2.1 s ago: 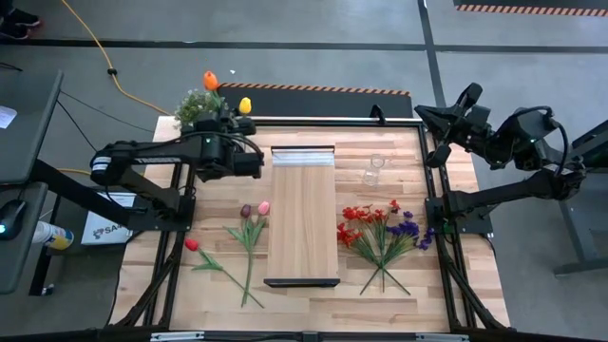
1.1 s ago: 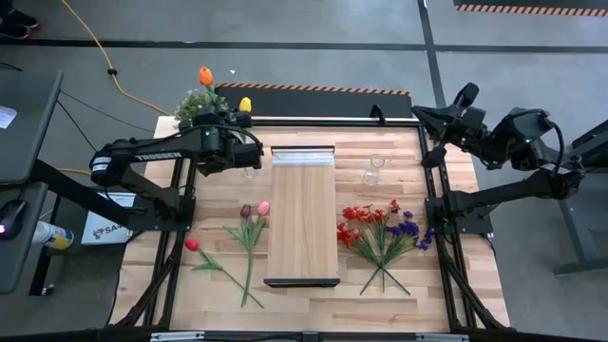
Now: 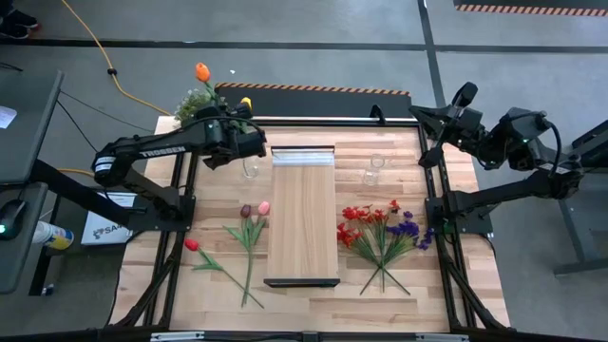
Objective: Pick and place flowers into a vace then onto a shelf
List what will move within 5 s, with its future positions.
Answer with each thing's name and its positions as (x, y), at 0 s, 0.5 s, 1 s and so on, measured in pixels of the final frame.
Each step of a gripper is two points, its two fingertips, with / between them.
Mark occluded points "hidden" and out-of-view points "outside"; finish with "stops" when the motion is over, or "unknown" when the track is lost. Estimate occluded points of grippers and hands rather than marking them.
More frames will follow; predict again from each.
orange tulip: (222, 106) (226, 108) (230, 111) (233, 114) (234, 115) (234, 116) (237, 125) (241, 136) stops
robot's left gripper: (214, 95)/(216, 95) (218, 97)/(220, 96) (224, 100)/(226, 100) (228, 103)/(230, 102) (228, 103)/(230, 102) (228, 103)/(231, 103) (232, 108)/(236, 108) (228, 113)/(241, 112) (225, 115)/(244, 113) (224, 120)/(248, 120) (231, 147)/(254, 153)

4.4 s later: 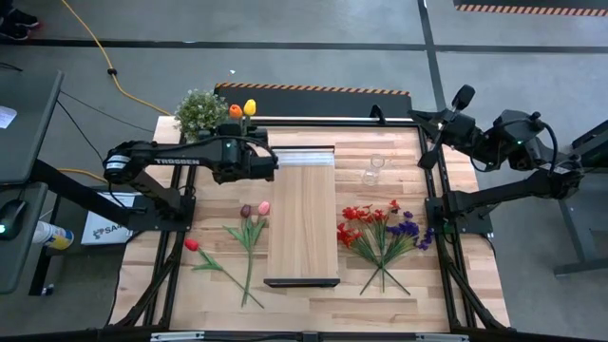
robot's left gripper: (224, 118)/(247, 117) (229, 137)/(253, 142) (235, 193)/(256, 200) (221, 205)/(243, 210) (230, 220)/(250, 223) (230, 223)/(250, 224) (228, 222)/(248, 223) (231, 220)/(246, 221) (232, 224)/(246, 224) (233, 223)/(240, 223) (227, 217)/(229, 217)

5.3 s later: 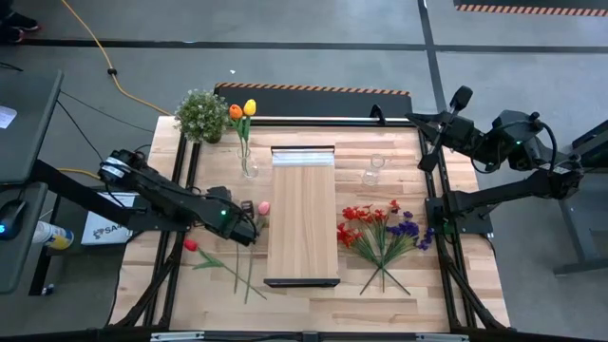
dark purple tulip: (235, 237) (234, 213) (232, 185) (231, 157) (230, 138) (229, 135) (215, 117) (192, 94) (175, 90) (158, 86) (155, 93)
robot's left gripper: (225, 208)/(227, 208) (226, 186)/(229, 185) (243, 163)/(245, 163) (229, 121)/(232, 122) (225, 111)/(228, 112) (226, 111)/(228, 112) (212, 89)/(215, 90) (193, 65)/(196, 67) (178, 60)/(181, 61) (157, 62)/(160, 63) (136, 60)/(139, 61)
robot's right gripper: (406, 115)/(406, 115) (406, 116)/(406, 116) (405, 117)/(405, 117) (404, 119)/(404, 119) (404, 119)/(404, 119) (404, 119)/(404, 119) (404, 119)/(404, 119) (404, 119)/(404, 119) (404, 119)/(404, 119) (400, 115)/(400, 115) (378, 113)/(378, 113)

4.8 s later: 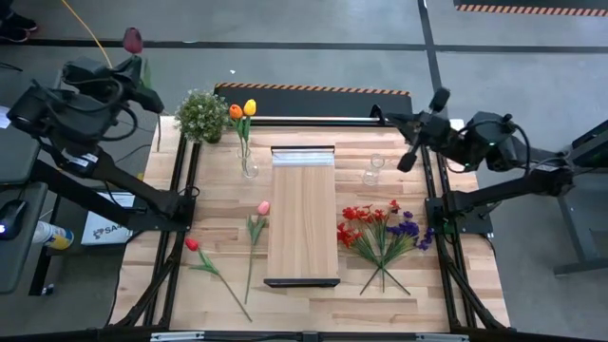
dark purple tulip: (148, 84) (166, 106) (184, 126) (202, 134) (204, 124) (210, 110) (215, 102) (220, 104) (222, 106) (223, 110) (224, 112)
robot's left gripper: (142, 59)/(145, 60) (141, 69)/(144, 70) (184, 105)/(186, 106) (201, 115)/(203, 116) (187, 97)/(189, 97) (191, 83)/(193, 82) (195, 80)/(198, 79) (203, 82)/(205, 81) (205, 84)/(207, 83) (208, 91)/(210, 90) (207, 91)/(209, 90)
robot's right gripper: (386, 114)/(386, 114) (373, 110)/(373, 110) (376, 106)/(376, 106) (380, 105)/(380, 105) (380, 105)/(380, 105) (380, 105)/(380, 105) (383, 101)/(383, 101) (383, 104)/(383, 104) stops

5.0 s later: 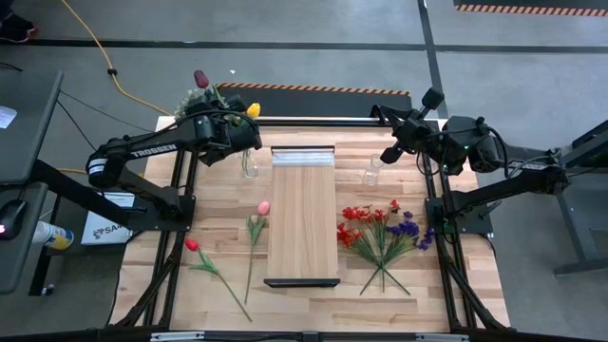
dark purple tulip: (224, 112) (226, 116) (229, 123) (231, 126) (235, 129) (239, 131) (243, 133) stops
robot's left gripper: (207, 91)/(209, 90) (209, 96)/(211, 95) (212, 100)/(217, 98) (216, 103)/(220, 101) (217, 107)/(224, 105) (215, 114)/(232, 111) (214, 119)/(236, 116) (216, 124)/(239, 123) (225, 153)/(245, 161) (225, 185)/(242, 194) (219, 209)/(238, 216)

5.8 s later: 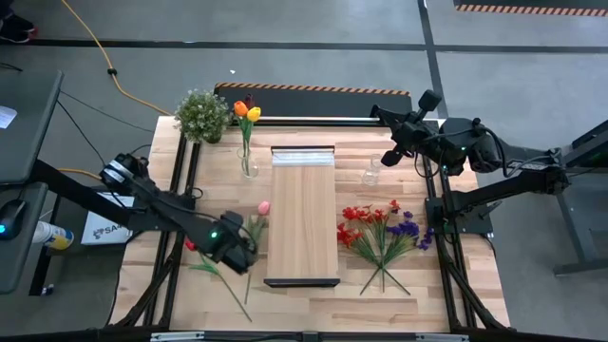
pink tulip: (254, 247) (254, 247) (254, 247) (254, 247) (254, 247) (254, 247) (246, 244) (242, 239) (236, 216) (235, 199) (239, 187)
robot's left gripper: (227, 237)/(244, 245) (231, 248)/(247, 256) (236, 250)/(252, 258) (241, 245)/(257, 251) (239, 246)/(255, 253) (235, 248)/(251, 254) (236, 247)/(243, 249) (242, 239)/(243, 239) (233, 220)/(235, 220) (236, 204)/(238, 204) (243, 188)/(245, 189)

